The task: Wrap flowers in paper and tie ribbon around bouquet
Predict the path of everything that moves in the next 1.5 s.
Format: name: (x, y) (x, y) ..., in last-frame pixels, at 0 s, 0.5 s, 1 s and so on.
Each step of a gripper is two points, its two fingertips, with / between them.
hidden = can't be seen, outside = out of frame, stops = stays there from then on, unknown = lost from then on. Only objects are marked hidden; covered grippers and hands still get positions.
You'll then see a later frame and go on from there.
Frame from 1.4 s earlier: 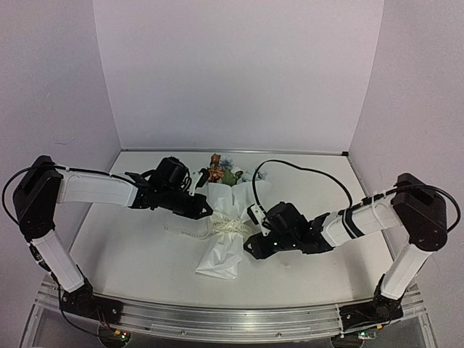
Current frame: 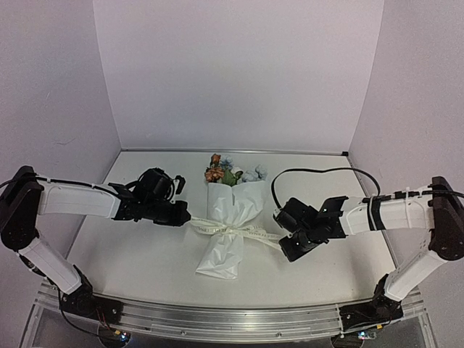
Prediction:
paper-wrapped flower bouquet: (230, 214) (229, 214) (235, 214) (251, 216)
cream printed ribbon: (233, 231) (231, 232) (238, 231) (258, 234)
left gripper: (191, 219)/(191, 216) (177, 220)/(177, 217) (170, 219)/(170, 216) (165, 215)/(164, 212)
right gripper: (280, 244)/(280, 241) (288, 246)/(286, 240) (304, 248)/(302, 237) (318, 255)/(316, 242)

